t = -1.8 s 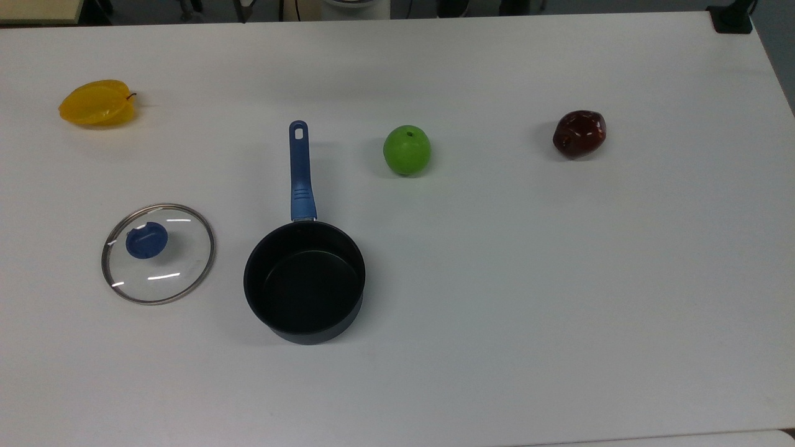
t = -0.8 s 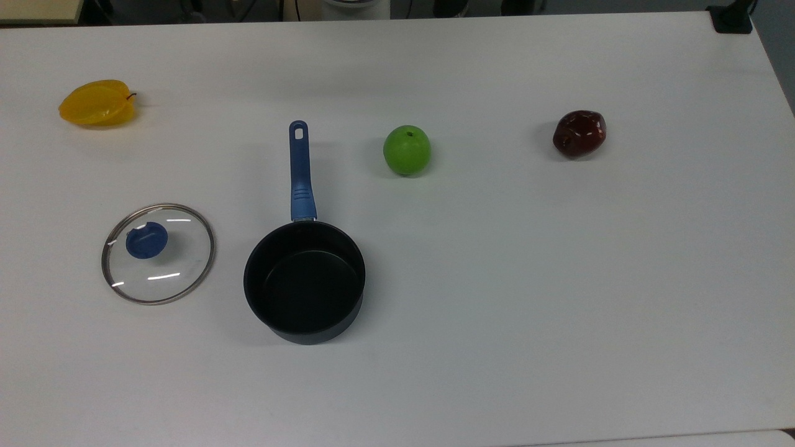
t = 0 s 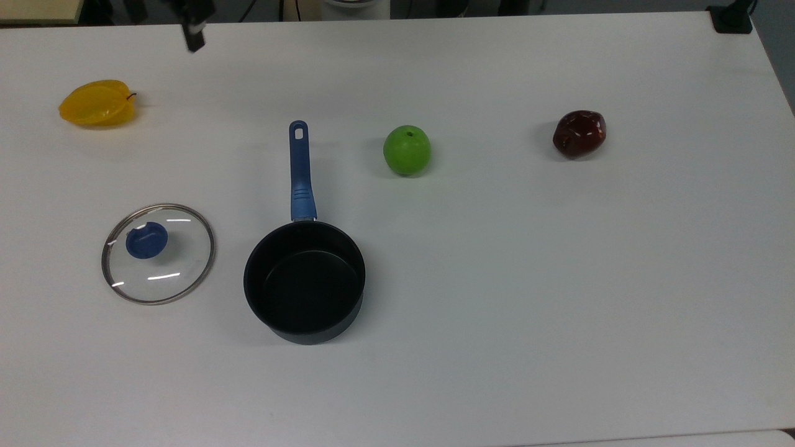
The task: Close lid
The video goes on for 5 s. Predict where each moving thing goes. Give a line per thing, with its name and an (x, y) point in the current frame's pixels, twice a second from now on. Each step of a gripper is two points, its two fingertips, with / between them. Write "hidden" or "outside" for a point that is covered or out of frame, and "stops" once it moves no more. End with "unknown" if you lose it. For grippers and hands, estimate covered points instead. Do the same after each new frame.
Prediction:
glass lid with blue knob: (158, 253) (158, 253) (158, 253) (158, 253) (158, 253) (158, 253) (158, 253) (155, 255) (146, 254) (135, 237) (180, 223)
gripper: (138, 23)/(191, 49) (87, 96)/(121, 131) (71, 158)/(90, 200) (87, 185)/(100, 231) (124, 209)/(144, 253) (132, 217)/(153, 262) (137, 223)/(156, 263) (136, 231)/(150, 261) (128, 230)/(141, 259) (110, 214)/(123, 244) (138, 188)/(153, 219)

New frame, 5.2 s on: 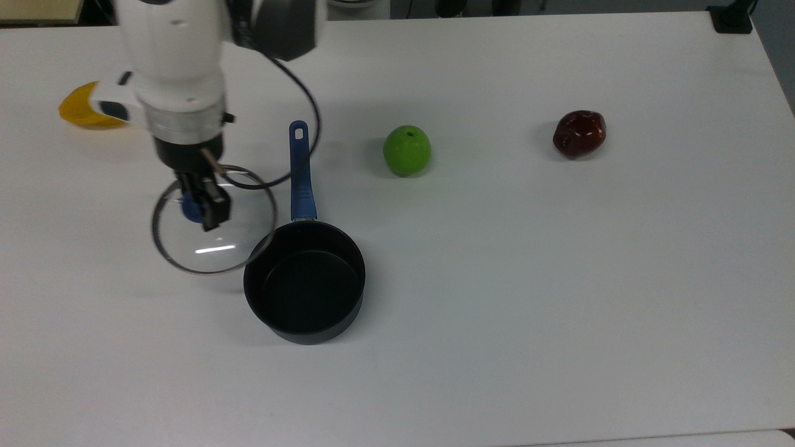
glass lid with blue knob: (214, 220) (261, 233) (279, 247) (292, 262) (297, 270) (302, 274) (310, 282) (313, 282) stops
gripper: (189, 195)/(208, 225) (236, 203)/(257, 233) (265, 225)/(285, 255) (271, 233)/(289, 263) (275, 243)/(294, 274) (281, 246)/(300, 277) (291, 258)/(312, 288) (293, 259)/(315, 289) (293, 255)/(316, 284) (289, 243)/(320, 283) (268, 212)/(306, 257)

